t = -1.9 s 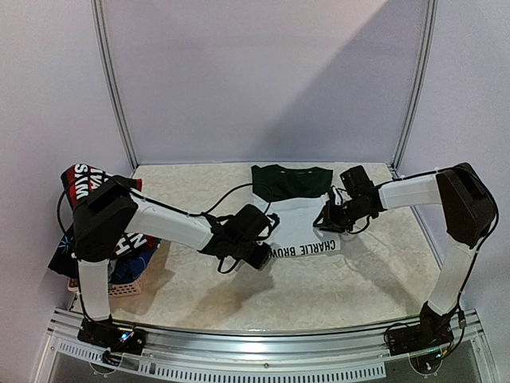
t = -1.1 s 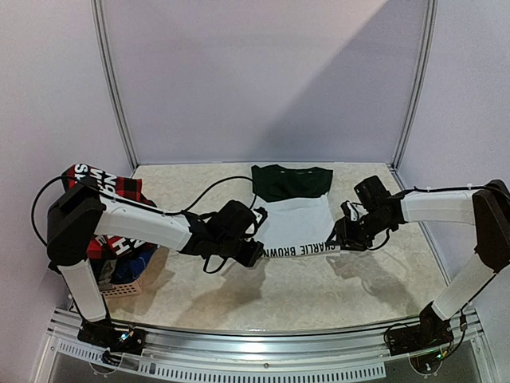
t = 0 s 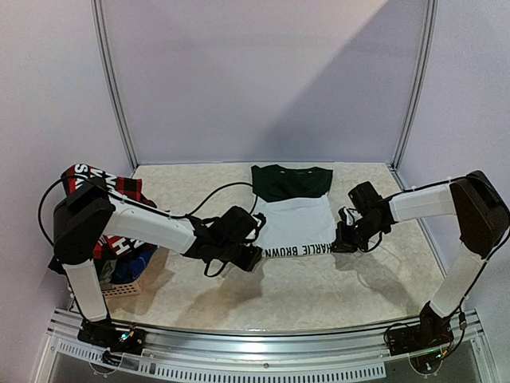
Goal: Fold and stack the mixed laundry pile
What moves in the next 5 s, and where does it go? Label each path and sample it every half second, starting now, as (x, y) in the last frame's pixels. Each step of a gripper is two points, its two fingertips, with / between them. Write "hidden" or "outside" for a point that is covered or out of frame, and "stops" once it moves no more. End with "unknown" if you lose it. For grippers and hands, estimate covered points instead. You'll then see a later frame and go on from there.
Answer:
robot's left gripper: (246, 250)/(260, 258) (246, 253)/(261, 262) (252, 253)/(265, 261) (263, 255)/(263, 255) (264, 258)/(264, 258) (270, 259)/(270, 259) (275, 266)/(275, 266) (280, 245)/(280, 245) (267, 208)/(267, 208) (259, 193)/(259, 193) (253, 197)/(253, 197)
robot's right gripper: (333, 250)/(333, 250) (333, 250)/(333, 250) (333, 250)/(333, 250) (333, 250)/(333, 250) (338, 248)/(338, 249) (346, 243)/(346, 243) (355, 243)/(356, 243) (364, 212)/(365, 212) (349, 184)/(349, 184) (333, 171)/(333, 172) (321, 179)/(322, 179)

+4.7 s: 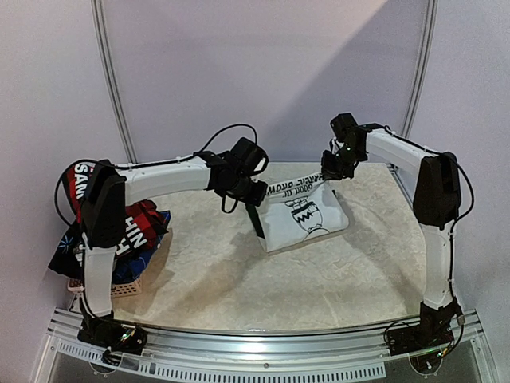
robot's left gripper: (257, 197)/(257, 197) (252, 200)/(252, 200) (242, 204)/(250, 206) (233, 193)/(250, 198) (268, 207)/(280, 213) (277, 225)/(286, 230) (266, 241)/(274, 246) (254, 228)/(263, 234) (293, 217)/(302, 223) (292, 232)/(300, 237) (284, 235)/(292, 241)
robot's right gripper: (326, 177)/(326, 177) (320, 185)/(321, 185) (318, 181)/(329, 186) (326, 169)/(339, 175) (313, 191)/(317, 193) (315, 210)/(319, 212) (323, 225)/(326, 226) (322, 224)/(325, 225) (324, 227)/(326, 228) (332, 239)/(334, 239) (336, 229)/(345, 232)

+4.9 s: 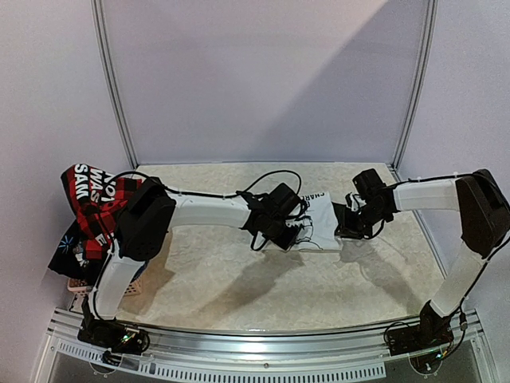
white and green Charlie Brown shirt: (297, 223) (297, 223) (297, 223) (296, 223) (292, 223) (304, 213) (316, 203) (328, 193) (354, 182) (365, 175) (366, 174)
robot's left gripper: (285, 236)/(293, 241) (270, 222)/(286, 233) (231, 219)/(253, 231) (227, 218)/(248, 227) (224, 224)/(243, 231) (224, 228)/(243, 236) (218, 222)/(239, 230) (219, 224)/(239, 232) (223, 224)/(243, 232) (226, 226)/(246, 234) (232, 225)/(252, 234)
robot's right gripper: (336, 233)/(342, 235) (329, 200)/(346, 210) (327, 202)/(345, 211) (322, 204)/(337, 213) (318, 208)/(324, 213) (317, 210)/(318, 211) (328, 193)/(330, 195) (352, 175)/(353, 176) (379, 165)/(381, 166) (390, 160)/(391, 161) (386, 158)/(387, 158)

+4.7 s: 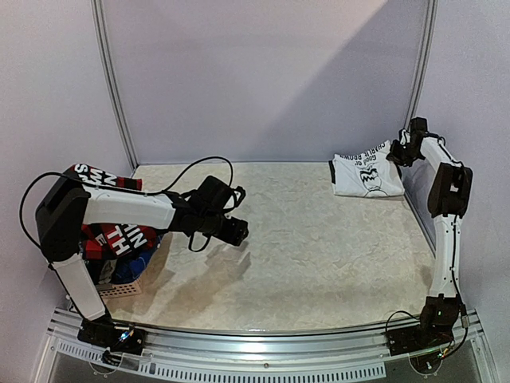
robot's left gripper: (228, 226)/(248, 235) (233, 226)/(252, 235) (234, 226)/(253, 235) (231, 220)/(251, 229) (209, 205)/(232, 215) (180, 206)/(202, 223) (181, 210)/(201, 227) (158, 209)/(179, 224) (149, 215)/(170, 229) (153, 221)/(176, 234) (150, 220)/(170, 227)
robot's right gripper: (389, 157)/(390, 158) (385, 154)/(390, 157) (382, 147)/(399, 157) (378, 143)/(395, 155) (370, 154)/(386, 167) (351, 157)/(369, 170) (346, 159)/(364, 171) (345, 158)/(363, 169) (344, 154)/(361, 166) stops

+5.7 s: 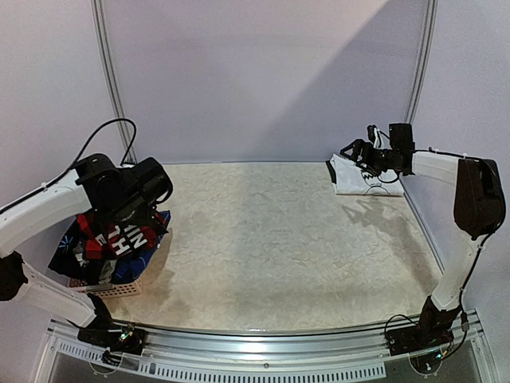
red and black plaid shirt: (111, 212) (110, 213) (110, 213) (109, 212) (107, 201) (101, 160) (191, 134) (214, 186) (224, 202) (231, 205) (237, 208)
robot's left gripper: (109, 210)/(146, 213) (72, 193)/(104, 181) (69, 210)/(86, 204) (73, 209)/(73, 209) (72, 181)/(72, 181) (87, 96)/(87, 96) (175, 73)/(175, 73) (216, 131)/(216, 131) (225, 154)/(225, 154) stops
robot's right gripper: (341, 152)/(357, 164) (341, 152)/(356, 164) (340, 152)/(355, 164) (339, 152)/(354, 164) (339, 152)/(353, 164) (337, 151)/(351, 162) (335, 150)/(349, 162) (314, 189)/(326, 178) (262, 244)/(283, 222) (246, 239)/(267, 226) (255, 223)/(255, 223)

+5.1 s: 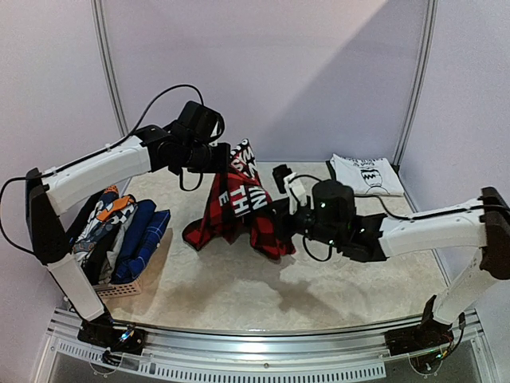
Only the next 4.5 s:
red and black plaid shirt: (239, 209) (274, 220) (293, 202) (302, 192) (302, 213) (297, 242) (286, 264) (282, 265) stops
robot's left gripper: (225, 162)/(225, 162) (218, 192)/(244, 200) (227, 212)/(252, 234) (262, 233)/(280, 251) (249, 224)/(249, 224) (226, 221)/(226, 221) (224, 226)/(224, 226) (214, 235)/(215, 235) (195, 221)/(221, 229) (250, 220)/(271, 238)
robot's right gripper: (261, 207)/(261, 207) (280, 155)/(280, 155) (299, 126)/(299, 126) (296, 116)/(296, 116) (329, 128)/(329, 128) (375, 180)/(375, 180) (349, 212)/(349, 212) (328, 210)/(331, 210) (322, 193)/(345, 193) (349, 181)/(377, 184)

